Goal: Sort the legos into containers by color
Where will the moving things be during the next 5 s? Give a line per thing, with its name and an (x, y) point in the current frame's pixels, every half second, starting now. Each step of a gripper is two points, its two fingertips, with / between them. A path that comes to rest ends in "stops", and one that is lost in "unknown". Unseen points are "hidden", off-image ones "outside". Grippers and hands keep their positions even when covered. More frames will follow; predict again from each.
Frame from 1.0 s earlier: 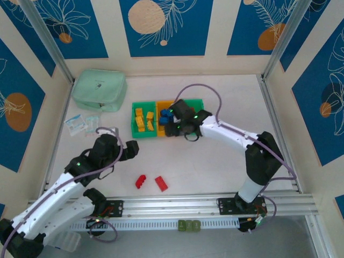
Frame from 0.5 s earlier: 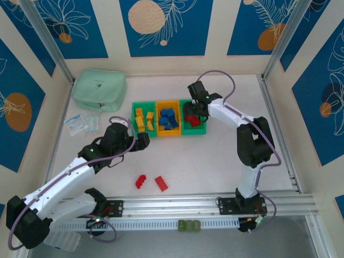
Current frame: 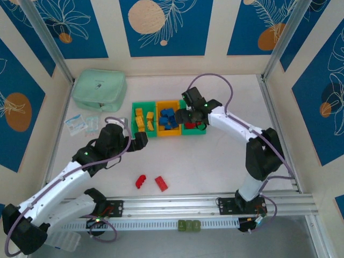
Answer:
red rectangular lego brick: (161, 184) (161, 184) (161, 184) (161, 184) (163, 184) (164, 178) (168, 168) (185, 133) (191, 111) (193, 116) (193, 116)
robot's left gripper: (126, 138)/(144, 136) (122, 148)/(139, 145) (117, 156)/(135, 152) (116, 158)/(133, 154) (115, 158)/(133, 153) (115, 158)/(133, 154) (117, 156)/(135, 152) (125, 148)/(143, 144) (130, 141)/(147, 138) (129, 140)/(146, 137) (123, 142)/(140, 139)
robot's right gripper: (181, 118)/(195, 116) (167, 154)/(182, 148) (160, 181)/(174, 171) (158, 186)/(170, 176) (159, 184)/(167, 177) (162, 181)/(167, 178) (165, 166)/(170, 163) (187, 128)/(192, 128) (190, 110)/(197, 110) (187, 112)/(198, 110) (168, 137)/(180, 131)

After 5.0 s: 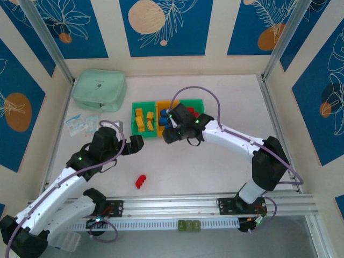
red curved lego brick: (140, 181) (140, 181) (140, 181) (140, 181) hidden hidden hidden hidden hidden (190, 110) (190, 110)
robot's left gripper: (123, 142)/(140, 139) (116, 150)/(134, 146) (110, 155)/(128, 150) (107, 157)/(125, 151) (105, 157)/(124, 151) (104, 156)/(123, 151) (108, 150)/(127, 145) (126, 137)/(144, 133) (131, 132)/(148, 129) (119, 127)/(137, 123) (91, 137)/(111, 134)
robot's right gripper: (168, 136)/(181, 130) (151, 171)/(161, 159) (144, 187)/(152, 173) (141, 190)/(148, 174) (140, 186)/(146, 174) (142, 183)/(147, 173) (156, 154)/(164, 147) (191, 117)/(202, 116) (187, 109)/(201, 108) (198, 105)/(218, 104) (228, 133)/(247, 136)

